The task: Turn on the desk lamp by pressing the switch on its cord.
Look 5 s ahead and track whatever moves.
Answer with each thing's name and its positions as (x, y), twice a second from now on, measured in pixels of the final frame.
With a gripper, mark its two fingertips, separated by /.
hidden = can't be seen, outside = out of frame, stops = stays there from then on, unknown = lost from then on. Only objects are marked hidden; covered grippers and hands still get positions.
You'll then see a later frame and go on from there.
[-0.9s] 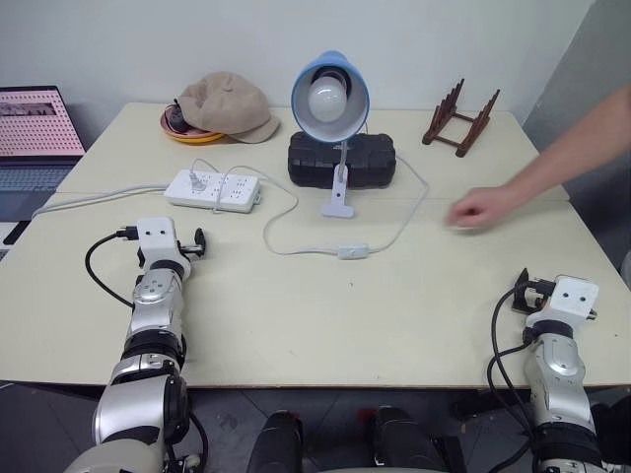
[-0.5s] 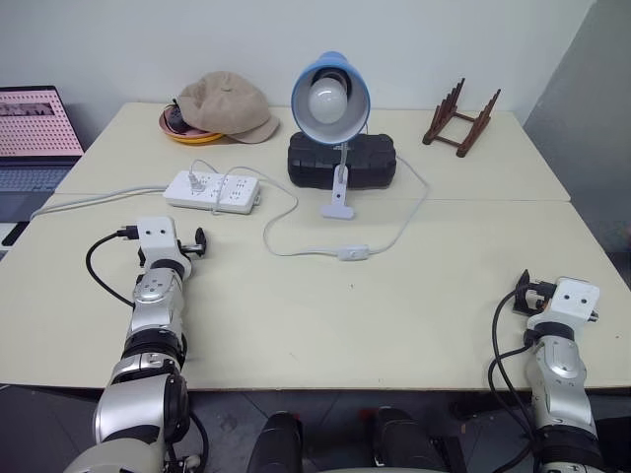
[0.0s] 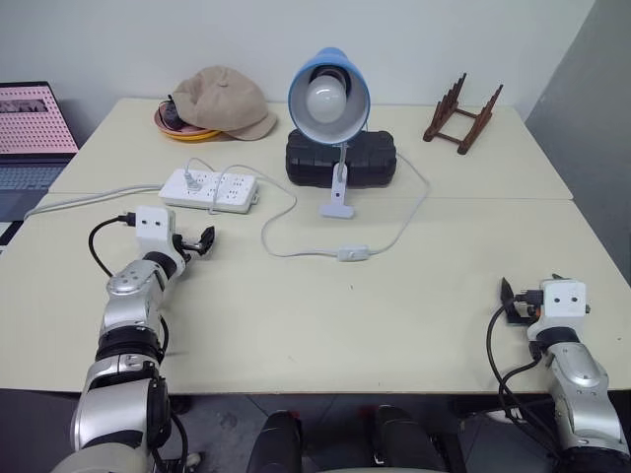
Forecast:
white inline cord switch: (353, 252) (353, 252) (353, 252) (352, 255) (364, 250) (399, 217) (406, 222) (413, 228) (414, 224) (411, 228) (411, 229)
left gripper: (213, 226)/(164, 218) (315, 258)/(303, 228) (345, 271)/(341, 238) (345, 265)/(342, 246) (355, 255)/(352, 245) (388, 228)/(385, 226) (393, 233)/(390, 232) (398, 238)/(394, 237) stops
right gripper: (504, 277)/(553, 274) (414, 311)/(444, 285) (397, 304)/(428, 277) (398, 298)/(432, 272) (390, 283)/(420, 264) (386, 243)/(392, 250) (391, 234)/(397, 243) (395, 225)/(403, 236) stops

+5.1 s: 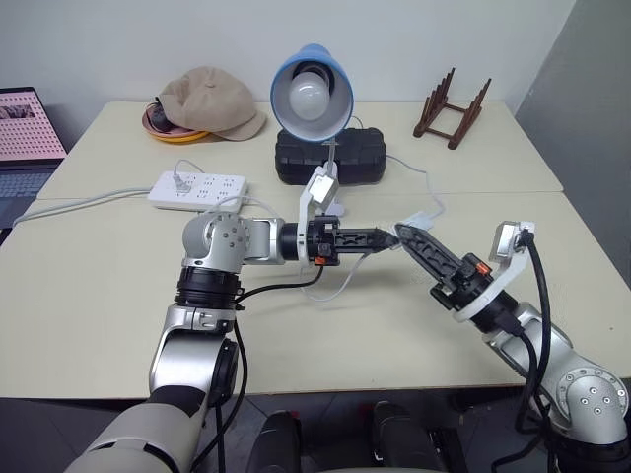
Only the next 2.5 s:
white inline cord switch: (411, 229) (411, 229) (410, 226) (403, 234) (394, 246) (385, 258)
left gripper: (399, 240)/(395, 239) (400, 240)/(396, 239) (400, 238)/(396, 237) (385, 241)/(380, 233) (365, 244)/(359, 227) (346, 247)/(338, 222)
right gripper: (395, 225)/(403, 236) (402, 222)/(408, 234) (398, 226)/(404, 232) (403, 247)/(417, 244) (410, 273)/(433, 259) (416, 300)/(449, 274)

